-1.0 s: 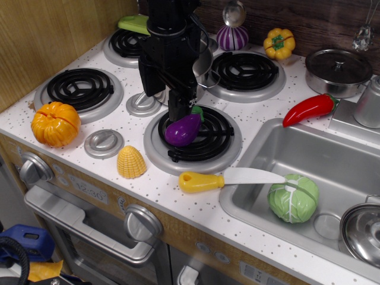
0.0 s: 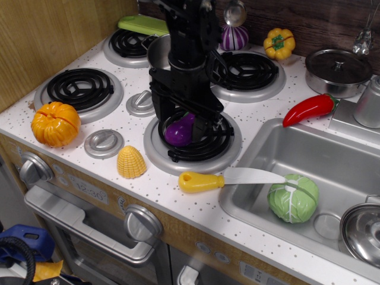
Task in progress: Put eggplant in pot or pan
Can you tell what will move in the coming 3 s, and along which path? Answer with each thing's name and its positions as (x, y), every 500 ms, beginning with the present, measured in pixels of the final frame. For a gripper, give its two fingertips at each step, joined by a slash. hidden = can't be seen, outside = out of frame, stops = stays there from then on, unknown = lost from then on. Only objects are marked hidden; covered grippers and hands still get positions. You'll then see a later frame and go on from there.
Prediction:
purple toy eggplant: (185, 128) (186, 128) (186, 127) (181, 129) (165, 71) (175, 39) (183, 81)
black robot gripper: (163, 123)/(198, 141) (166, 130)/(201, 147) (169, 131)/(198, 144) (163, 133)/(191, 147) (150, 72)/(178, 90) (158, 28)/(180, 48) (156, 24)/(177, 49)

